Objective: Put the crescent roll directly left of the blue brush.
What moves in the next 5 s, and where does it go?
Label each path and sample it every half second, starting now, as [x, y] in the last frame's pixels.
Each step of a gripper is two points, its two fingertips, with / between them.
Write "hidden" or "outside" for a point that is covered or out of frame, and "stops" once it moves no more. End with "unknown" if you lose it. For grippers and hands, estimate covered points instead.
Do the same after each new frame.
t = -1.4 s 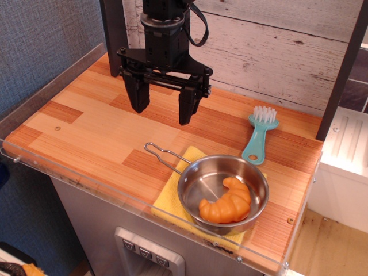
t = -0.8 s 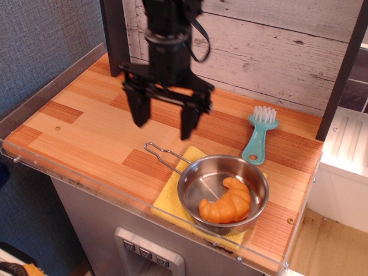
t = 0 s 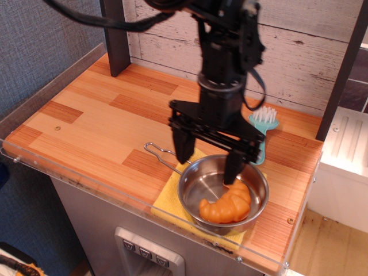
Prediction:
orange croissant: [228, 203] [221, 199] [215, 196] [208, 191] [204, 182] [206, 120] [204, 113] [212, 122] [216, 131] stops
steel pan: [221, 193] [221, 193] [221, 193] [217, 190] [214, 189] stops
black robot gripper: [183, 162]/[228, 183] [186, 174]/[231, 197] [189, 186]/[233, 210] [189, 191]/[229, 211] [191, 181]/[226, 195] [196, 119]/[230, 131] [194, 113]/[224, 124] [202, 121]/[231, 133] [202, 128]/[236, 139] [175, 106]/[214, 117] [143, 103]/[182, 115]

